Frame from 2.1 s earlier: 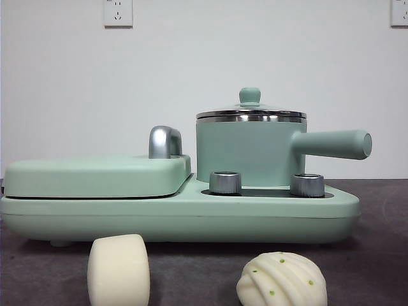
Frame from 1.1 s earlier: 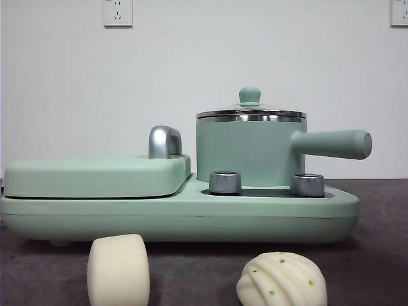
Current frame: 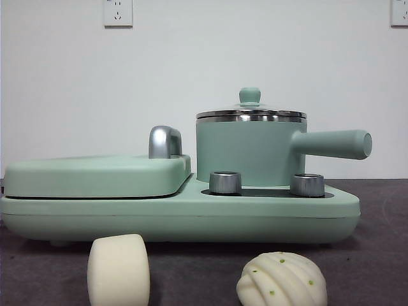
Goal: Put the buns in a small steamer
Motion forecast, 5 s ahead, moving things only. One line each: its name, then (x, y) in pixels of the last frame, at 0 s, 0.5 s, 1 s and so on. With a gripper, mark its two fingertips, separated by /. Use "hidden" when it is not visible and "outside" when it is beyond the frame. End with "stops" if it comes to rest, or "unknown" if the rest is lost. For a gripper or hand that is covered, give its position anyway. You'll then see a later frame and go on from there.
glass pot lid with green knob: (251, 106) (251, 106) (251, 106) (251, 106) (251, 106) (251, 106) (251, 106) (251, 106) (251, 106) (250, 105) (232, 89)
left gripper: outside outside (84, 18)/(102, 0) (107, 29)/(131, 2) (145, 47)/(177, 6) (183, 63)/(219, 33) (229, 86)/(273, 64) (235, 103)/(273, 90) (239, 104)/(266, 98) (241, 100)/(262, 98) (225, 78)/(245, 75)

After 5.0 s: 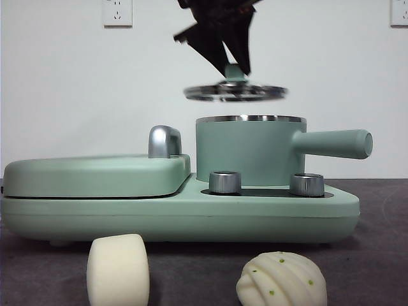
glass pot lid with green knob: (235, 89) (158, 89) (122, 91) hidden (98, 93) (98, 93) (98, 93) (98, 93) (99, 93) (107, 92) (125, 91)
plain white steamed bun: (119, 273) (119, 273) (119, 273) (119, 272) (130, 234) (182, 75) (230, 117) hidden hidden hidden hidden
left gripper: (228, 78)/(248, 75) (153, 77)/(170, 77) (110, 82)/(128, 82) (94, 83)/(112, 83) (94, 83)/(112, 83) (94, 83)/(112, 83) (94, 83)/(112, 83) (94, 83)/(112, 83) (94, 83)/(112, 83) (102, 83)/(120, 83) (120, 82)/(138, 81)
right gripper: outside (286, 2)/(332, 27) (119, 119)/(201, 148) (70, 260)/(162, 252) (113, 219)/(150, 210) (170, 62)/(198, 63) (221, 113)/(239, 111) (219, 132)/(253, 132) (218, 100)/(261, 104) (270, 2)/(316, 24) (323, 49)/(371, 84)

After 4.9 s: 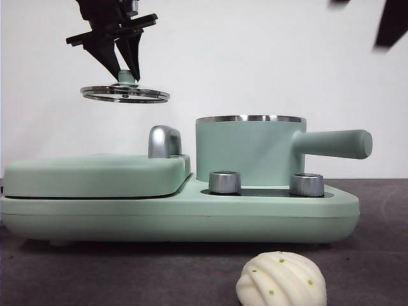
glass pot lid with green knob: (125, 91) (125, 91) (125, 91) (125, 91) (125, 91) (125, 91) (126, 91) (131, 91) (161, 88) (219, 79) (246, 84)
swirled bun with green flecks: (282, 283) (282, 283) (286, 282) (273, 124) (266, 101) hidden hidden hidden hidden hidden hidden
left gripper: (120, 82)/(138, 81) (119, 82)/(137, 81) (119, 82)/(137, 81) (119, 82)/(137, 81) (120, 82)/(138, 81) (120, 82)/(138, 81) (121, 82)/(138, 81) (126, 81)/(144, 80) (155, 77)/(174, 76) (210, 68)/(231, 65) (237, 73)/(259, 69)
right gripper: (336, 4)/(381, 49) (271, 221)/(333, 218) (273, 293)/(318, 272) (263, 131)/(297, 120) (257, 103)/(281, 98) (256, 131)/(283, 129) (249, 134)/(289, 133) outside outside outside outside

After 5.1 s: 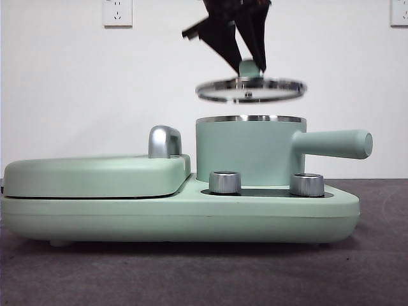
glass pot lid with green knob: (251, 87) (249, 103) (249, 105) stops
left gripper: (242, 76)/(264, 72) (240, 94)/(262, 93) (240, 100)/(263, 98) (242, 102)/(265, 99) (231, 106)/(277, 94) outside outside outside outside outside outside

